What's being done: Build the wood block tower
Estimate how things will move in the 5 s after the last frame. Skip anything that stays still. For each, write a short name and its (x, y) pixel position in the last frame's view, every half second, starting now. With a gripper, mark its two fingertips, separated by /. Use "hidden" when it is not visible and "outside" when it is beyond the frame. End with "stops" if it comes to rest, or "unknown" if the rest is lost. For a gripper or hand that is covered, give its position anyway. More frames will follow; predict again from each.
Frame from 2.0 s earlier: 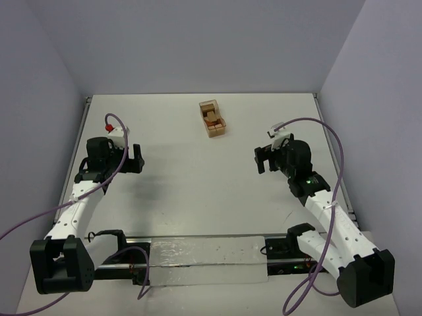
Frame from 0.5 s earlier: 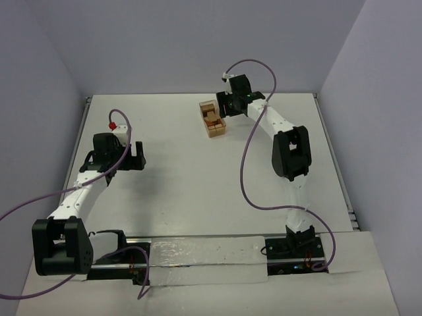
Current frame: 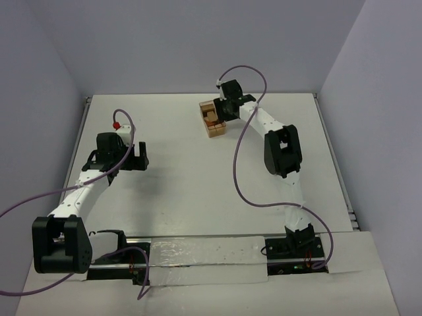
clear amber plastic box: (212, 118) (213, 118) (218, 122) (224, 140) (218, 157) (213, 153) (205, 161) (198, 159) (197, 155) (196, 150) (205, 146)
long light wood block: (216, 130) (218, 130) (223, 135) (234, 147) hidden (225, 158) (217, 164) (211, 159) hidden hidden hidden
light wood cube: (218, 127) (220, 126) (225, 131) (237, 144) hidden hidden (217, 161) (210, 157) (211, 156) (213, 156) (214, 157)
light wood cube: (212, 117) (212, 116) (216, 120) (224, 136) hidden (209, 150) (200, 159) (192, 157) (186, 167) (180, 179) (175, 189)
thin brown wood block: (208, 108) (208, 108) (213, 112) (216, 128) hidden (198, 152) (191, 163) (176, 173) (172, 175) (170, 176) (169, 176)
dark brown cube: hidden hidden hidden hidden hidden (201, 145) (192, 154) (184, 154) (181, 157) (178, 160) (176, 162)
dark brown arch block: (208, 113) (209, 113) (214, 117) (220, 132) hidden (206, 148) (196, 160) (189, 160) (186, 163) (183, 168) (181, 172)
red-brown roof-shaped block: (212, 122) (214, 122) (218, 127) (228, 143) hidden (215, 152) (208, 160) (200, 157) hidden hidden hidden
robot's left gripper: (128, 160)/(148, 161) (128, 160)/(148, 161) (126, 159)/(147, 161) (119, 156)/(141, 156) (111, 156)/(133, 155) (108, 156)/(131, 154) stops
robot's right gripper: (220, 121)/(229, 118) (222, 120)/(227, 118) (228, 124)/(228, 124) (234, 137)/(234, 137) (225, 155)/(225, 155) (217, 155)/(217, 155) (207, 161)/(207, 161) (199, 157)/(199, 157) (199, 155)/(199, 155) (195, 147)/(195, 147) (197, 143)/(197, 143)

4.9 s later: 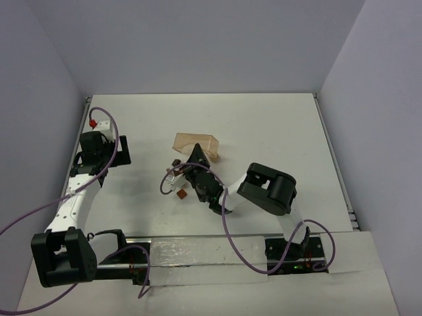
clear amber plastic box: (196, 147) (240, 140) (285, 134) (308, 139) (313, 151) stops
robot's left gripper: (106, 157)/(128, 154) (106, 155)/(128, 153) (112, 152)/(134, 152) (120, 150)/(140, 153) (123, 147)/(143, 151) (126, 148)/(145, 154) (148, 150)/(163, 163) (182, 155)/(189, 172) (193, 153)/(191, 172) (204, 157)/(198, 175) (198, 163)/(198, 182)
robot's right gripper: (197, 144)/(197, 144) (225, 118)/(225, 118) (287, 111)/(287, 111) (323, 146)/(323, 146) (323, 156)/(323, 156) (312, 157)/(331, 158) (287, 129)/(308, 121) (272, 153)/(290, 146) (273, 155)/(291, 148) stops

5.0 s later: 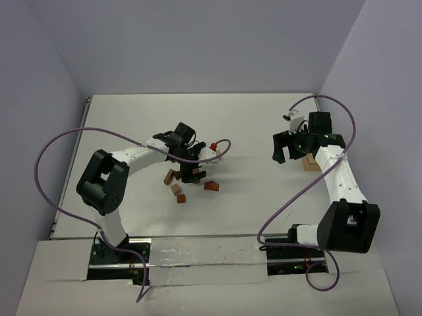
long light wood block: (196, 174) (196, 174) (196, 174) (200, 169) (199, 165) stops
robot's left gripper: (198, 163)/(198, 182) (198, 162)/(199, 179) (196, 168)/(197, 180) (199, 164)/(200, 176) (200, 159)/(201, 171) (199, 157)/(200, 172) (194, 132)/(198, 151) (162, 154)/(168, 171) (157, 156)/(164, 173) stops
robot's right gripper: (273, 158)/(292, 151) (275, 158)/(293, 152) (275, 160)/(293, 154) (274, 161)/(293, 154) (274, 161)/(292, 154) (273, 161)/(292, 154) (260, 156)/(278, 148) (227, 147)/(235, 140) (213, 153)/(220, 145) (213, 157)/(220, 149) (216, 156)/(219, 151)

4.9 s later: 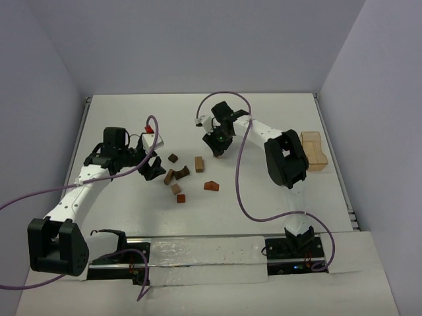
light wood cube: (218, 154) (215, 149) hidden (197, 157) stops
robot's left gripper: (158, 155)/(166, 171) (157, 156)/(167, 171) (148, 150)/(162, 165) (146, 148)/(161, 162) (147, 148)/(162, 161) (147, 149)/(162, 162) (148, 150)/(163, 162) stops
robot's right gripper: (215, 156)/(219, 151) (214, 153)/(219, 148) (203, 138)/(211, 136) (194, 153)/(202, 152) (195, 156)/(202, 156) stops

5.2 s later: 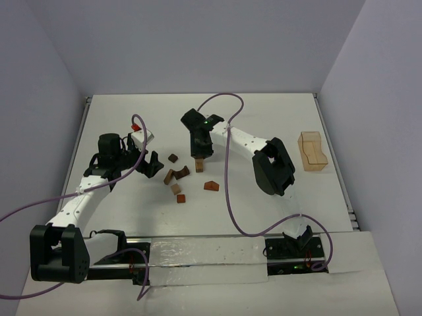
light wood cube: (175, 189) (175, 189) (175, 189) (175, 189) (175, 189) (175, 189) hidden hidden hidden hidden (202, 172)
robot's left gripper: (149, 152)/(163, 164) (149, 152)/(163, 164) (149, 152)/(163, 164) (153, 155)/(165, 170) (160, 170)/(167, 187) (169, 178)/(176, 192) (173, 183)/(179, 194) (174, 185)/(177, 190) (186, 154)/(192, 157) (197, 167)/(203, 169) (200, 169)/(206, 170)
robot's right gripper: (196, 158)/(204, 158) (195, 158)/(203, 158) (195, 159)/(203, 158) (186, 159)/(207, 158) (197, 125)/(219, 127) (229, 120)/(250, 126) (227, 122)/(249, 127) (227, 122)/(248, 128) (235, 116)/(256, 122) (244, 113)/(265, 120) (244, 113)/(265, 120)

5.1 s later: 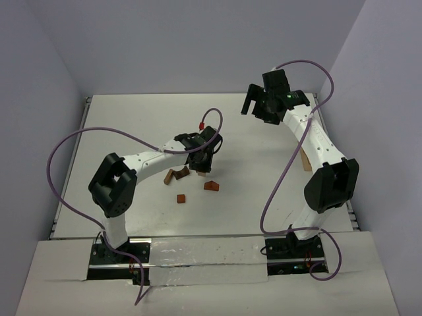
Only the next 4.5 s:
robot's left gripper: (200, 169)/(206, 170) (199, 166)/(205, 167) (195, 164)/(201, 165) (195, 164)/(201, 165) (195, 163)/(201, 163) (196, 162)/(203, 162) (197, 162)/(203, 162) (196, 161)/(202, 161) (194, 163)/(203, 163) (191, 162)/(207, 164)

